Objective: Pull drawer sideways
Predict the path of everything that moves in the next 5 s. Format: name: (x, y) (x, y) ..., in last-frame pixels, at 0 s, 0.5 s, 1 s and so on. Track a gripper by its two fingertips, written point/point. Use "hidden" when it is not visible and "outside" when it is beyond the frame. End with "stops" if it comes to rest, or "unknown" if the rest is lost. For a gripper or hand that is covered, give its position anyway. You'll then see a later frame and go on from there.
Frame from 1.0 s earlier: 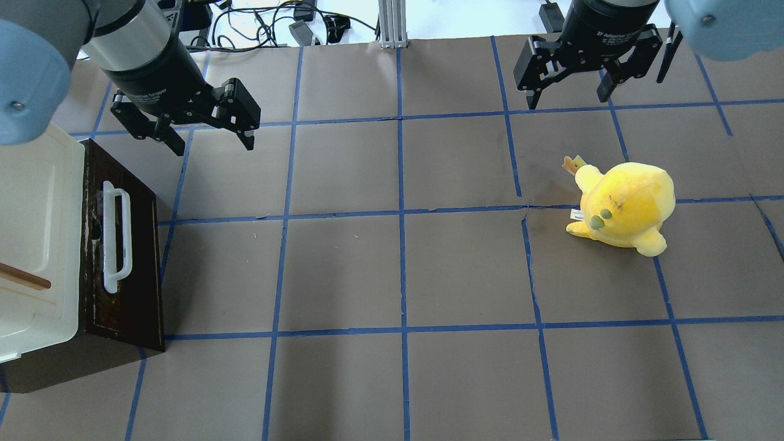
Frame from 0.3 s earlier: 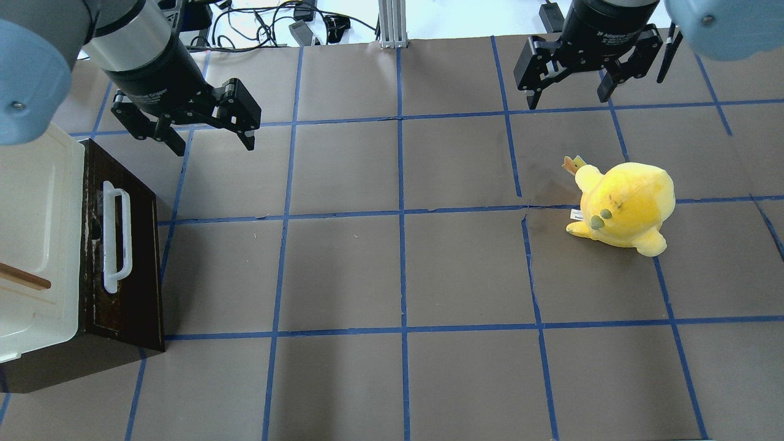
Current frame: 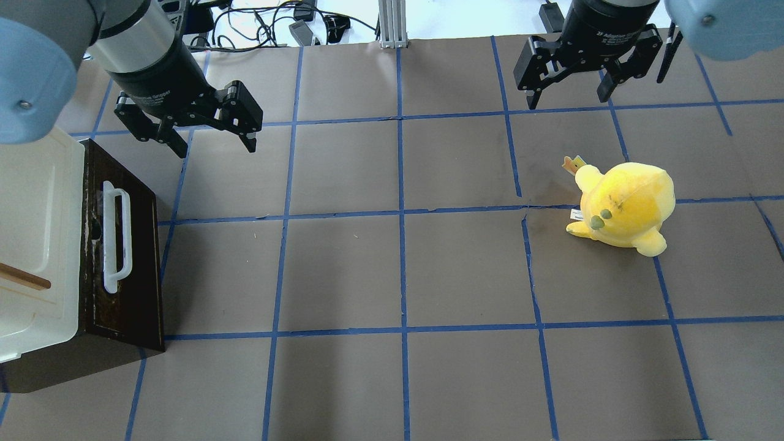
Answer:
robot's left gripper: (189, 154)/(252, 148) (201, 171)/(264, 180) (179, 194)/(233, 220) (148, 194)/(188, 233) (125, 200)/(161, 237) (107, 204)/(143, 237) (107, 217)/(132, 237) (111, 225)/(126, 236) (113, 226)/(123, 234) (119, 223)/(129, 231) (130, 217)/(139, 225)

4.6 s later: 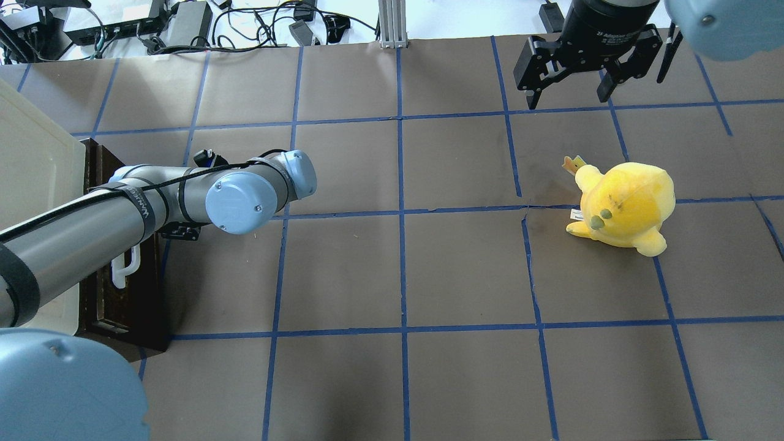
dark wooden drawer with white handle: (78, 240) (87, 238) (95, 236) (106, 234) (116, 233) (123, 231) (127, 229) (131, 229) (138, 233) stops
robot's left gripper: (121, 222)/(131, 230) (131, 217)/(141, 225) (138, 213)/(148, 222) (149, 210)/(158, 218) (163, 206)/(171, 215) (170, 203)/(178, 212) (173, 202)/(181, 211) (177, 200)/(185, 210) (176, 195)/(193, 214) (187, 174)/(228, 209) (199, 167)/(258, 190)

